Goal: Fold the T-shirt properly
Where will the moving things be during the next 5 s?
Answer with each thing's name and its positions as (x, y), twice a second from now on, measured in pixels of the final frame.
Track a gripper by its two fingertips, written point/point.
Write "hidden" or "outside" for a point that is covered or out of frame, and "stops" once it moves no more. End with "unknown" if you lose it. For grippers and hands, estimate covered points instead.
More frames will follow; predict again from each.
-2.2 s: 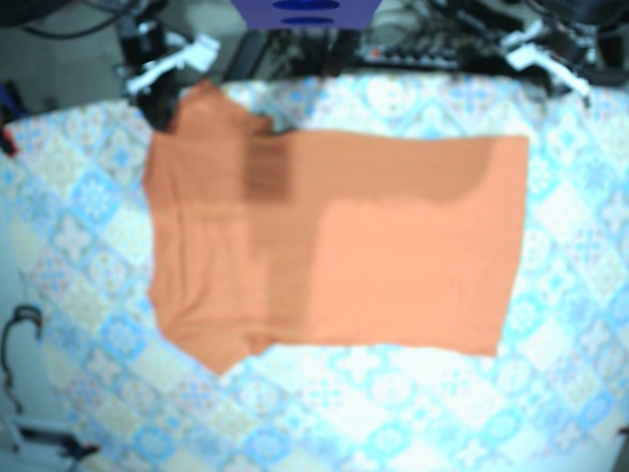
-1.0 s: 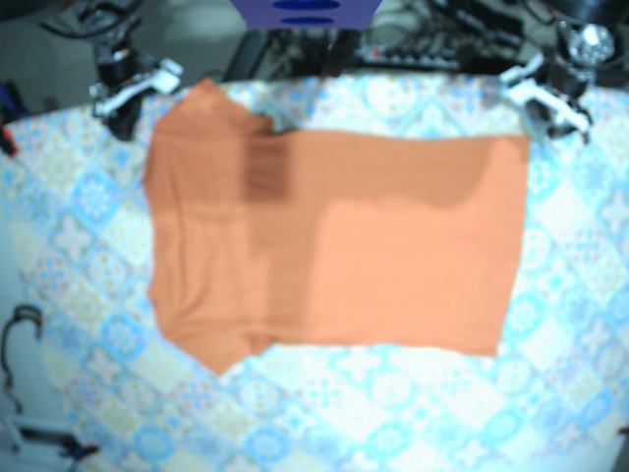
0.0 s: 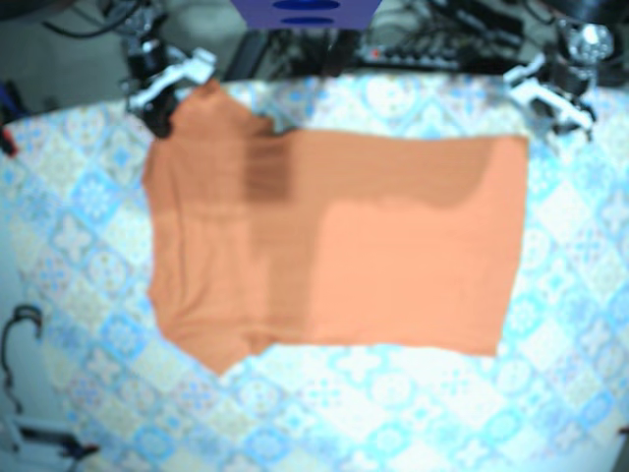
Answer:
robot's left gripper: (572, 134)/(565, 116) (571, 134)/(565, 116) (568, 141)/(561, 123) (550, 126)/(545, 109) (548, 140)/(543, 122) (545, 146)/(541, 129) (536, 152)/(531, 135) (518, 152)/(514, 134) (523, 155)/(517, 137) (528, 155)/(522, 137) (525, 145)/(525, 144)
robot's right gripper: (166, 109)/(160, 128) (184, 115)/(179, 132) (182, 120)/(182, 121) stops

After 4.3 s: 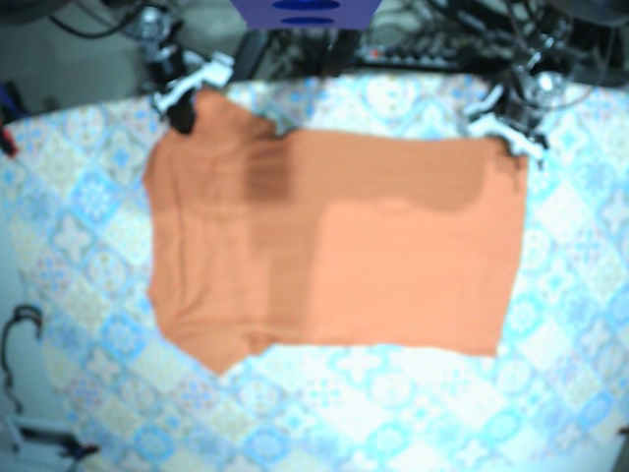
orange T-shirt: (323, 238) (325, 234) (327, 231) (322, 206) (316, 176) (314, 166) (314, 168) (312, 174) (308, 180) stops
robot's left gripper: (528, 155)/(522, 137) (525, 147)/(525, 146) (523, 129)/(523, 128) (529, 120)/(529, 120) (528, 84)/(527, 83) (523, 68)/(523, 67) (522, 68)/(522, 67) (530, 92)/(529, 91) (542, 129)/(542, 128) (545, 166)/(544, 165) (538, 175)/(537, 175)
robot's right gripper: (182, 121)/(182, 122) (182, 121)/(182, 122) (180, 114)/(180, 115) (171, 91)/(171, 91) (173, 53)/(173, 54) (159, 72)/(159, 73) (145, 79)/(145, 80) (145, 108)/(145, 108) (144, 106)/(144, 107) (141, 97)/(140, 98) (141, 102)/(140, 103)

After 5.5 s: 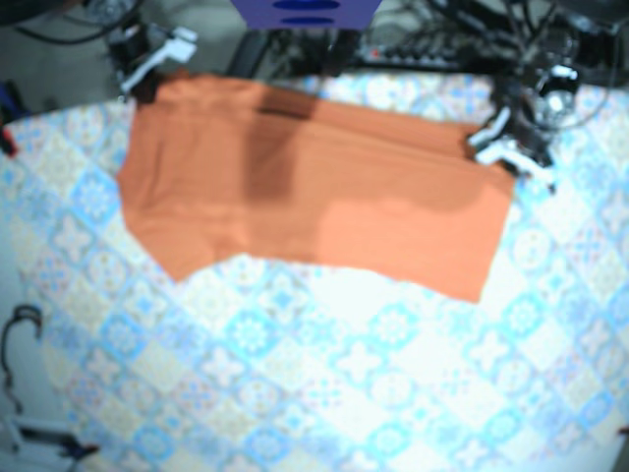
robot's left gripper: (530, 177)/(530, 175) (534, 182)/(528, 168) (536, 185)/(528, 163) (538, 185)/(529, 162) (538, 180)/(529, 157) (570, 161)/(559, 138) (570, 145)/(558, 123) (560, 136)/(546, 114) (560, 129)/(546, 107) (559, 125)/(546, 103) (559, 123)/(545, 101)
robot's right gripper: (141, 102)/(140, 103) (141, 100)/(139, 106) (141, 96)/(137, 112) (126, 105)/(120, 127) (117, 142)/(109, 164) (112, 159)/(87, 180) (132, 219)/(105, 224) (154, 220)/(134, 219) (161, 242)/(141, 239) (157, 232)/(137, 227) (154, 229)/(134, 224)

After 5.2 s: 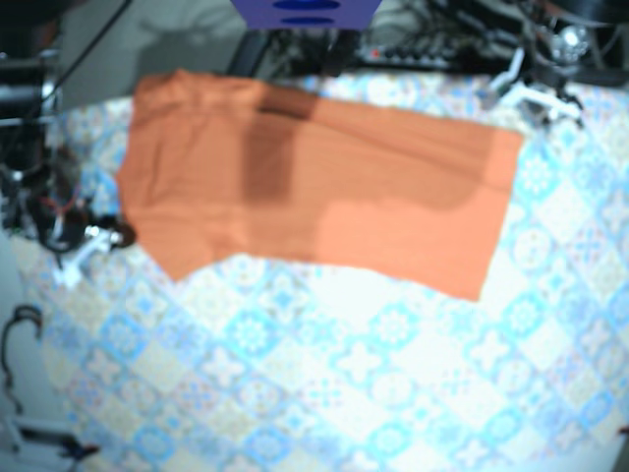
robot's left gripper: (558, 119)/(545, 97) (558, 120)/(545, 98) (558, 119)/(545, 97) (558, 119)/(545, 97) (557, 119)/(544, 97) (552, 127)/(539, 105) (539, 144)/(528, 122) (540, 144)/(529, 122) (539, 142)/(530, 126) (534, 134)/(534, 133) (533, 121)/(532, 120)
robot's right gripper: (140, 227)/(120, 221) (143, 223)/(123, 218) (159, 225)/(139, 221) (178, 225)/(157, 222) (177, 220)/(168, 218) (178, 217)/(176, 217) stops

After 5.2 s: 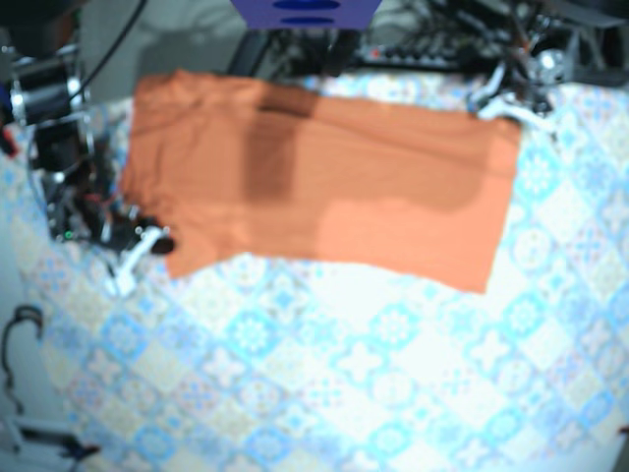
robot's left gripper: (533, 117)/(533, 116) (533, 104)/(532, 103) (532, 98)/(532, 96) (532, 97)/(532, 96) (532, 95)/(532, 94) (532, 82)/(532, 81) (532, 76)/(532, 75) (532, 76)/(532, 75) (532, 76)/(532, 75) (542, 98)/(529, 73) (533, 63)/(517, 35)
robot's right gripper: (180, 219)/(178, 219) (189, 224)/(187, 224) (190, 232)/(188, 232) (208, 244)/(206, 244) (206, 253)/(204, 254) (186, 259)/(184, 260) (184, 264)/(181, 264) (173, 272)/(170, 272) (167, 286)/(149, 286) (169, 287)/(144, 286) (170, 278)/(145, 278)

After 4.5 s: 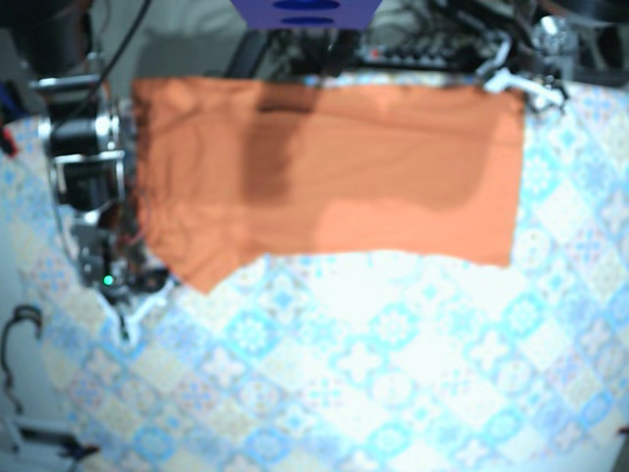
robot's left gripper: (542, 98)/(529, 73) (533, 63)/(517, 35) (600, 149)/(568, 134) (601, 177)/(574, 179) (589, 174)/(562, 175) (588, 169)/(561, 170) (587, 165)/(560, 166) (587, 165)/(560, 166) (579, 162)/(552, 164) (557, 207)/(539, 217) (533, 240)/(520, 259)
robot's right gripper: (169, 287)/(144, 286) (170, 278)/(145, 278) (169, 273)/(145, 273) (180, 256)/(157, 261) (185, 256)/(163, 258) (183, 250)/(162, 250) (200, 252)/(179, 251) (208, 242)/(186, 243) (196, 237)/(195, 237) stops

